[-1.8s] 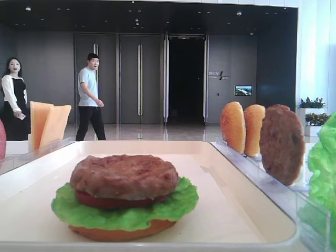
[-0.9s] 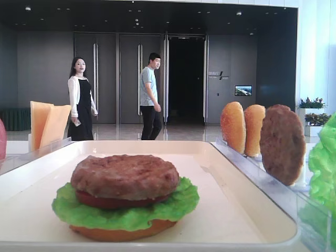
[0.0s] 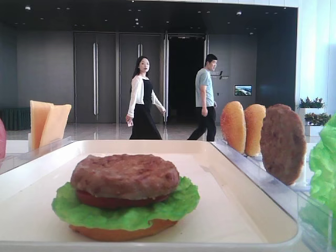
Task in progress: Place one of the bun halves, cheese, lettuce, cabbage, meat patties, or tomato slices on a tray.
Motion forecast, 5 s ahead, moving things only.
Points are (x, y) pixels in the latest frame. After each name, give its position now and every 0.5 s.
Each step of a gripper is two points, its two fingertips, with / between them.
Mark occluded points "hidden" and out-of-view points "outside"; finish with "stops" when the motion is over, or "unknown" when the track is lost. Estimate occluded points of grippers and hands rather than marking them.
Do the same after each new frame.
yellow cheese slice: (54, 128) (54, 128) (54, 128) (54, 128) (54, 128) (54, 128) (54, 128) (54, 128) (54, 127) (54, 127) (56, 114)
robot's left gripper: outside outside outside outside (29, 80)/(53, 78) (49, 93)/(73, 91) (47, 93)/(71, 91) (49, 108)/(73, 106) (47, 118)/(70, 117) (46, 122)/(67, 122) (53, 122)/(56, 122)

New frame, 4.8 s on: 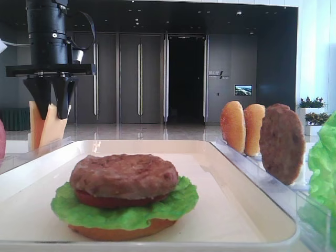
yellow cheese slice: (54, 127) (58, 101) (63, 75) (49, 53) (24, 33) (3, 18) hidden hidden hidden (29, 29) (116, 56)
robot's left gripper: (48, 122)/(62, 122) (54, 122)/(56, 122) (65, 71)/(67, 71) (64, 52)/(66, 51) (46, 34)/(48, 34) outside outside outside outside outside (129, 50)/(132, 48)

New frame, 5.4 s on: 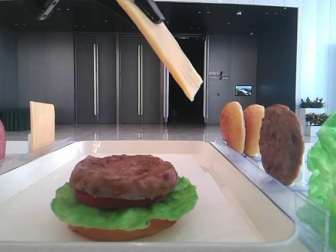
yellow cheese slice: (162, 45) (188, 28) (154, 46) (131, 64) (114, 77) (110, 82) (111, 110) (109, 124) (110, 128) (117, 117) (117, 125)
robot's left gripper: (159, 33)/(162, 30) (176, 15)/(179, 12) (159, 39)/(161, 35) (118, 50)/(119, 46) (96, 60)/(98, 56) (100, 71)/(101, 66) (100, 98)/(102, 94) (98, 112)/(100, 108) (97, 117)/(98, 114) (106, 106)/(107, 102) (106, 119)/(107, 116)

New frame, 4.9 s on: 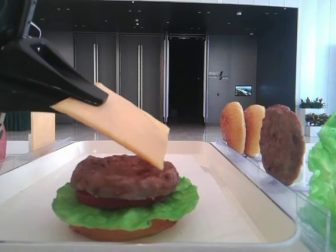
yellow cheese slice: (117, 123) (119, 136) (115, 151) (109, 162) stops
robot's left gripper: (106, 111)/(107, 108) (107, 133)/(108, 130) (102, 145)/(114, 113) (58, 114)/(74, 62) (50, 71)/(66, 15) outside outside outside outside outside outside

